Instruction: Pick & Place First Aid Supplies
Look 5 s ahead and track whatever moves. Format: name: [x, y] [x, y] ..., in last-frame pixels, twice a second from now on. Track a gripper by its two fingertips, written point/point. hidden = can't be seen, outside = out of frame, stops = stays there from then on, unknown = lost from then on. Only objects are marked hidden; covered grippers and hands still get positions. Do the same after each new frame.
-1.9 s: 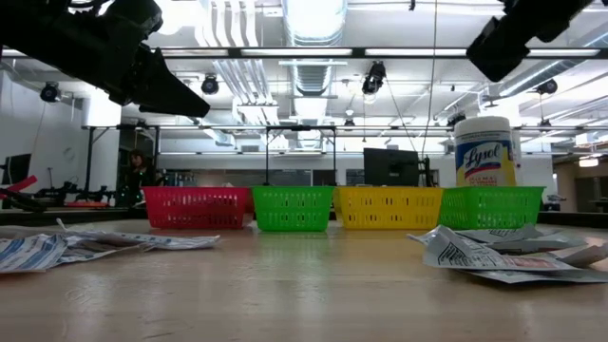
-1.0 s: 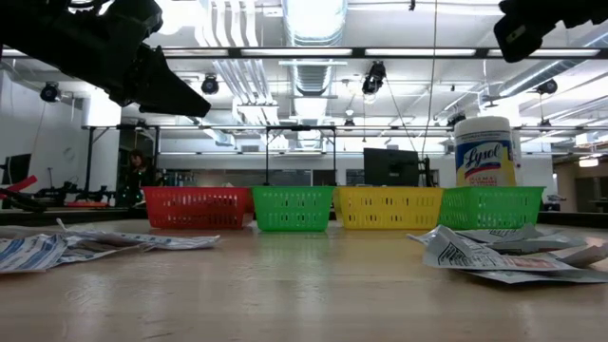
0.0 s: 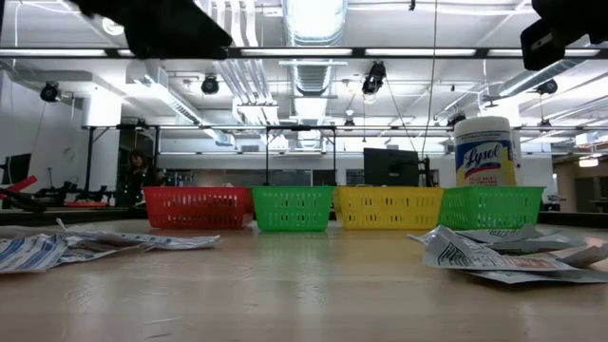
robot's left gripper: [224, 52]/[230, 41] [199, 46]/[203, 32] [163, 110]/[162, 99] [164, 129]/[162, 124] [128, 150]/[134, 151] [106, 168]/[117, 170] [77, 182]/[97, 185] [73, 210]/[95, 213] [67, 235]/[89, 237] [68, 241]/[83, 242] [73, 238]/[75, 238]

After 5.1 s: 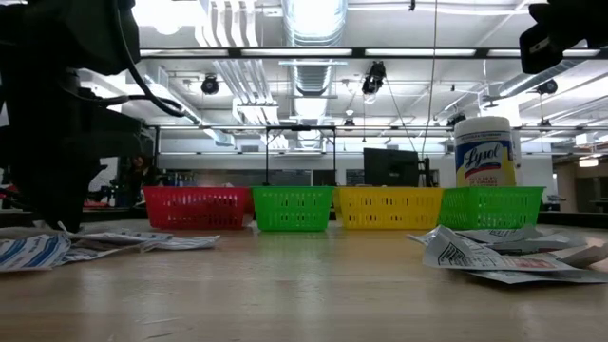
white and blue first aid packet: [84, 233] [112, 208] [216, 132] [243, 127] [278, 117] [300, 136] [352, 158] [361, 171] [369, 184] [377, 198] [378, 215]
robot's left gripper: [76, 236]/[76, 236] [106, 207]/[106, 207] [227, 122]/[227, 122] [249, 122]/[249, 122] [277, 110]/[277, 110] [298, 126]/[298, 126] [347, 146]/[347, 146] [360, 154]/[360, 154] [358, 169]/[358, 169] [361, 186]/[361, 186] [360, 187]/[367, 187]

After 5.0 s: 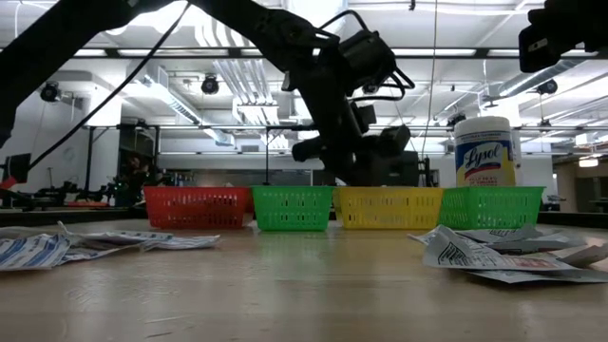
white-backed gauze packet: [120, 237] [120, 237] [120, 237] [120, 237] [120, 237] [120, 237] [117, 240] [114, 239] [161, 215] [209, 191] [251, 193]
robot's left gripper: [360, 187]/[367, 187] [334, 152]/[347, 153] [267, 99]/[274, 99] [186, 138]/[182, 143] [152, 196]/[140, 206] [153, 210]/[135, 219] [139, 233]/[119, 242] [122, 241]/[120, 242] [120, 228]/[120, 228] [156, 184]/[156, 184] [283, 142]/[283, 142]
robot's right gripper: [544, 9]/[531, 17] [544, 9]/[531, 17] [543, 10]/[532, 17] [545, 8]/[530, 18] [544, 9]/[531, 17] [544, 9]/[531, 17] [545, 8]/[530, 18] [543, 10]/[532, 17] [543, 10]/[532, 17] [543, 7]/[532, 14] outside

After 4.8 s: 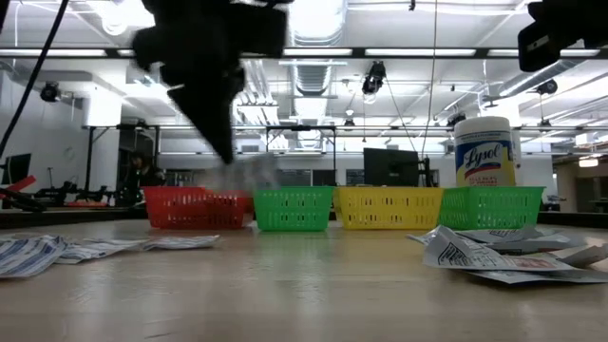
white-backed gauze packet: [237, 177] [271, 218] [284, 235] [284, 235] [284, 235] [283, 235] [294, 215] [378, 118] [435, 48] stops
robot's left gripper: [232, 158]/[232, 158] [286, 148]/[286, 148] [292, 183]/[292, 186] [268, 226]/[258, 240] [270, 230]/[260, 243] [264, 244]/[261, 248] [283, 209]/[283, 209] [362, 102]/[362, 102] [412, 37]/[412, 37] stops
robot's right gripper: [542, 2]/[531, 9] outside [528, 2]/[518, 11] [528, 2]/[518, 11] [528, 2]/[518, 11] [528, 2]/[518, 10] [529, 2]/[519, 11] [532, 36]/[521, 40] [489, 30]/[477, 35] [482, 39]/[448, 55] [454, 57]/[429, 69]

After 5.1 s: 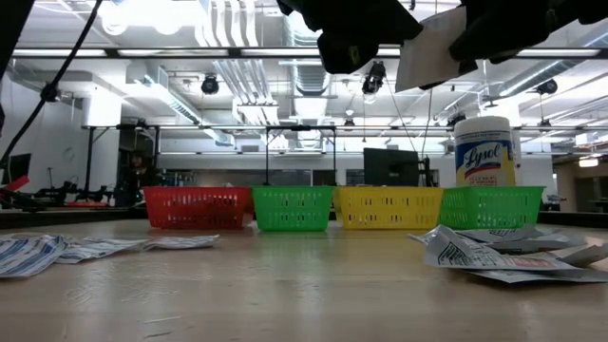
white-backed gauze packet: [434, 48] [431, 50] [421, 81] [392, 111] [381, 133] [370, 162] [370, 180] [381, 191] [383, 204] [384, 211] [384, 212]
robot's left gripper: [410, 34]/[410, 34] [410, 33]/[410, 33] [373, 66]/[373, 49] [274, 108]/[276, 110] [249, 120]/[251, 119] [213, 121]/[213, 115] [212, 126]/[211, 122] stops
robot's right gripper: [450, 58]/[432, 68] [440, 56]/[440, 56] [429, 81]/[429, 81] [396, 114]/[396, 114] [391, 131]/[391, 131] [374, 165]/[374, 165] [369, 175]/[369, 175] [382, 187]/[382, 187] [383, 189]/[385, 189] [391, 182]/[399, 184] [391, 133]/[395, 136]

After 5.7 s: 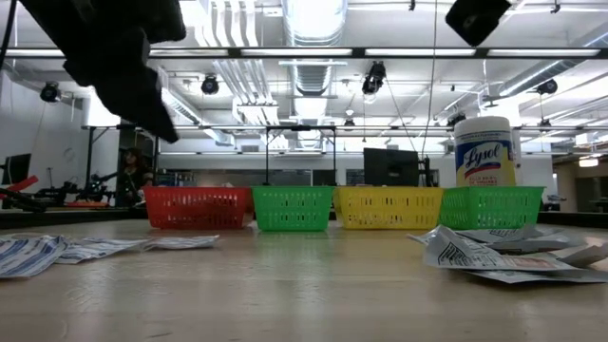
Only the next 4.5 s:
striped first aid packet: [9, 239] [9, 239] [9, 239] [9, 239] [6, 244] [5, 244] [31, 223] [99, 169] [167, 116] [226, 65]
robot's left gripper: [177, 136]/[173, 125] [116, 155]/[126, 141] [16, 179]/[38, 171] outside outside outside outside [29, 197]/[29, 197] [167, 99]/[167, 99] [213, 51]/[213, 51]
robot's right gripper: [461, 6]/[456, 13] [486, 12]/[479, 20] [489, 16]/[481, 25] [490, 17]/[481, 26] [490, 16]/[481, 26] [487, 14]/[479, 22] [487, 13]/[479, 23] [486, 14]/[479, 21] [482, 26]/[473, 36] [411, 13]/[399, 31]

